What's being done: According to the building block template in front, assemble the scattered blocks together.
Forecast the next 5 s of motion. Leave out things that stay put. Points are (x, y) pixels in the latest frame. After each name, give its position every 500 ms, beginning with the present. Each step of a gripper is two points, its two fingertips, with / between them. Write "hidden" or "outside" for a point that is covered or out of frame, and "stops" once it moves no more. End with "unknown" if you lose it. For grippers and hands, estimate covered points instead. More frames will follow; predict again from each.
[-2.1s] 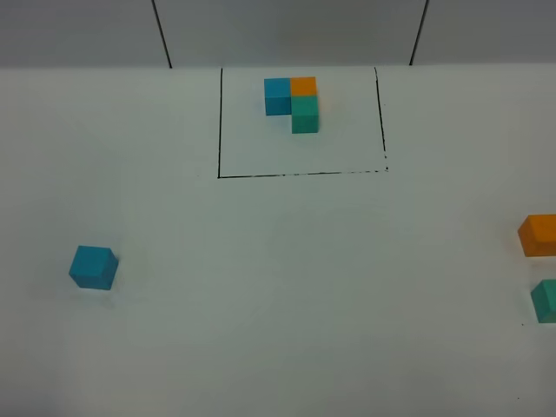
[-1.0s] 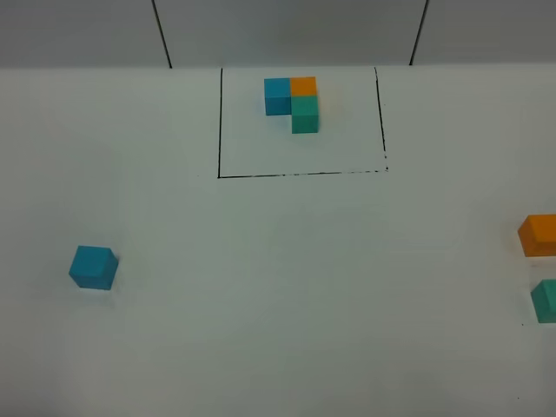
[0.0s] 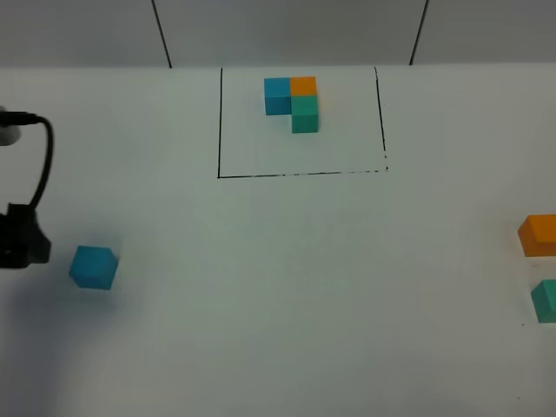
blue cube: (94, 268) (94, 268) (94, 268) (94, 268) (93, 267) (92, 265) (146, 235) (228, 191) (269, 199) (294, 189) (299, 197)
left gripper: (40, 259)/(23, 224) (66, 261)/(55, 225) (92, 263)/(87, 225) (114, 268)/(105, 232) (115, 277)/(83, 248) (107, 278)/(83, 251) (152, 255)/(140, 223) (224, 220)/(226, 181) (259, 227)/(267, 188) (285, 216)/(292, 177) (290, 220)/(298, 182)

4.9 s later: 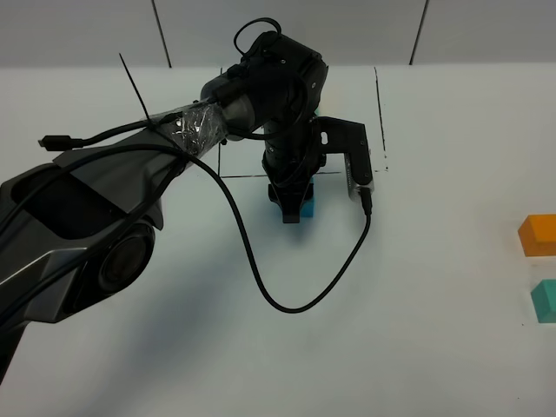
left gripper: (291, 220)/(298, 182) (289, 220)/(297, 182) (288, 220)/(297, 182) (275, 181)/(286, 145) (261, 143)/(275, 107) outside outside outside outside outside outside

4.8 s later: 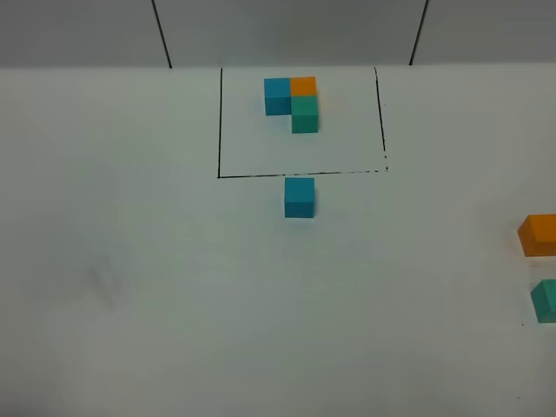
right gripper: outside outside outside outside outside outside (547, 248)/(554, 214) (526, 218)/(554, 197) (510, 234)/(553, 213) (509, 242)/(553, 222) (513, 251)/(551, 228)

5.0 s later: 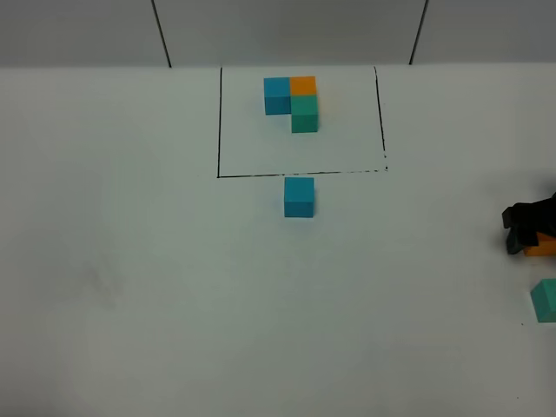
orange cube: (540, 235) (518, 222) (428, 197) (369, 190) (348, 197) (341, 198) (337, 196) (333, 198) stops
right gripper: (513, 251)/(551, 228) (506, 239)/(529, 213) (434, 223)/(434, 187) (384, 216)/(374, 179) (363, 221)/(353, 184) (356, 224)/(347, 185) (351, 224)/(343, 185) (348, 226)/(339, 186) stops

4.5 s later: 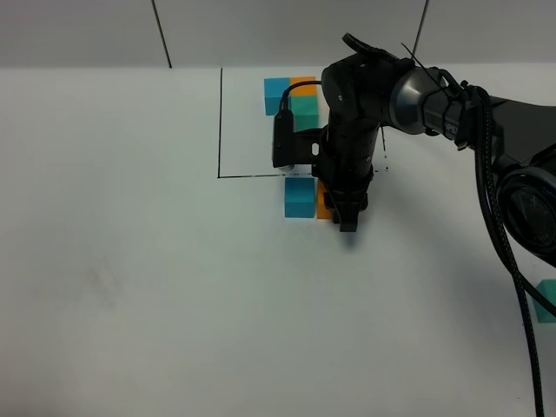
right gripper: (347, 228)/(339, 188) (347, 228)/(338, 188) (346, 228)/(338, 188) (345, 228)/(337, 188) (346, 228)/(337, 187) (340, 226)/(340, 183) (371, 236)/(385, 200) (438, 258)/(461, 235) (504, 280)/(538, 270) (523, 297)/(554, 288) (528, 308)/(554, 298)

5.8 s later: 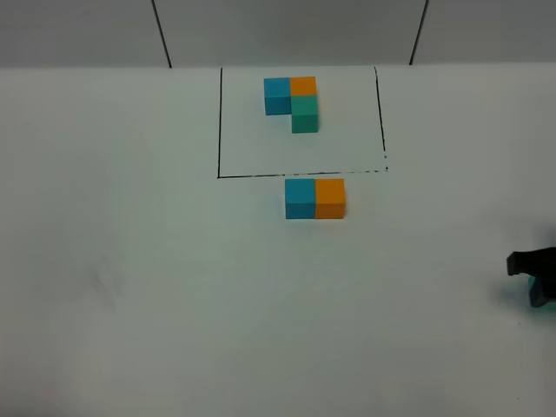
green cube: (550, 288) (437, 269) (338, 241) (322, 242) (329, 236) (330, 232) (330, 228) stops
right gripper: (536, 302)/(554, 280) (417, 281)/(459, 286) (318, 256)/(360, 256) (302, 257)/(342, 256) (310, 252)/(349, 251) (310, 248)/(349, 247) (311, 244)/(350, 242) stops

